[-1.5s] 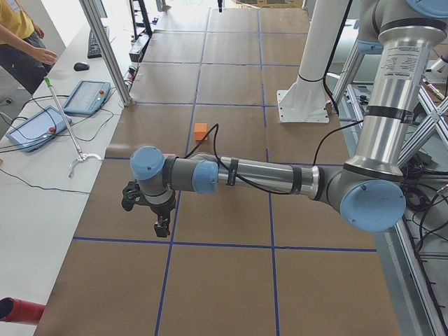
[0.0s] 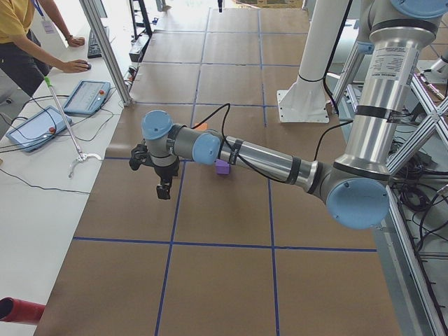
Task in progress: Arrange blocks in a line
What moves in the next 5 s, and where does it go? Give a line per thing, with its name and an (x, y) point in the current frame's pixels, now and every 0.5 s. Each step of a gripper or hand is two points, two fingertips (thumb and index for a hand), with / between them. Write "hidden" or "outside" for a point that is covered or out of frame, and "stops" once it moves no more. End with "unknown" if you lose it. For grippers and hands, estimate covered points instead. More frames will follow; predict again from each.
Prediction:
orange block: (201, 132) (201, 132) (201, 132) (201, 132) (201, 131) (201, 130) (201, 129) (197, 133) (196, 143) (200, 156) (198, 160)
black robot gripper: (163, 199)/(166, 195) (176, 169)/(178, 164) (188, 139)/(190, 134) (200, 129)/(201, 123) (202, 132)/(202, 125) (202, 132)/(202, 126) (202, 133)/(202, 126) (198, 138)/(198, 131) (197, 148)/(197, 141) (200, 161)/(201, 154) (199, 165)/(199, 158)
human hand on the right: (76, 45)/(83, 44) (80, 40)/(87, 39) (85, 34)/(92, 33) (86, 32)/(92, 33) (86, 33)/(92, 34) (86, 33)/(92, 34) (86, 33)/(92, 34) (85, 36)/(92, 36) (84, 42)/(93, 39) (85, 47)/(95, 43) (85, 47)/(96, 43)

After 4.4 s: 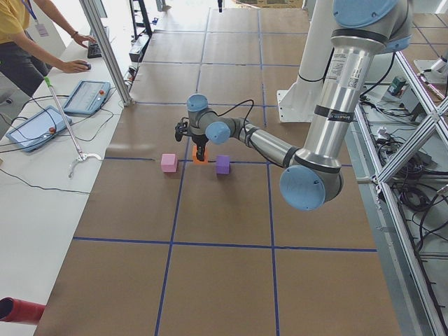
orange block: (200, 155) (199, 159) (197, 162) (197, 164) (197, 164) (197, 164) (197, 164) hidden hidden (197, 164) (197, 164)
black robot gripper: (201, 160)/(202, 153) (199, 164)/(200, 157) (198, 167)/(198, 160) (195, 170)/(196, 162) (191, 171)/(192, 163) (174, 170)/(177, 164) (158, 170)/(161, 165) (149, 202)/(153, 198) (152, 231)/(156, 227) (160, 250)/(164, 245) (164, 257)/(168, 252)
human hand on the left: (84, 62)/(90, 66) (84, 62)/(89, 66) (83, 62)/(88, 66) (83, 62)/(88, 66) (78, 61)/(83, 67) (56, 63)/(58, 69) (34, 65)/(33, 71) (14, 71)/(12, 76) outside outside outside
human hand on the right: (85, 47)/(95, 43) (85, 47)/(95, 43) (85, 47)/(96, 43) (71, 43)/(81, 40) (50, 37)/(58, 36) (52, 38)/(59, 39) (55, 39)/(59, 42) (50, 44)/(53, 48) (40, 49)/(44, 53) (29, 53)/(33, 57) (38, 49)/(42, 53)

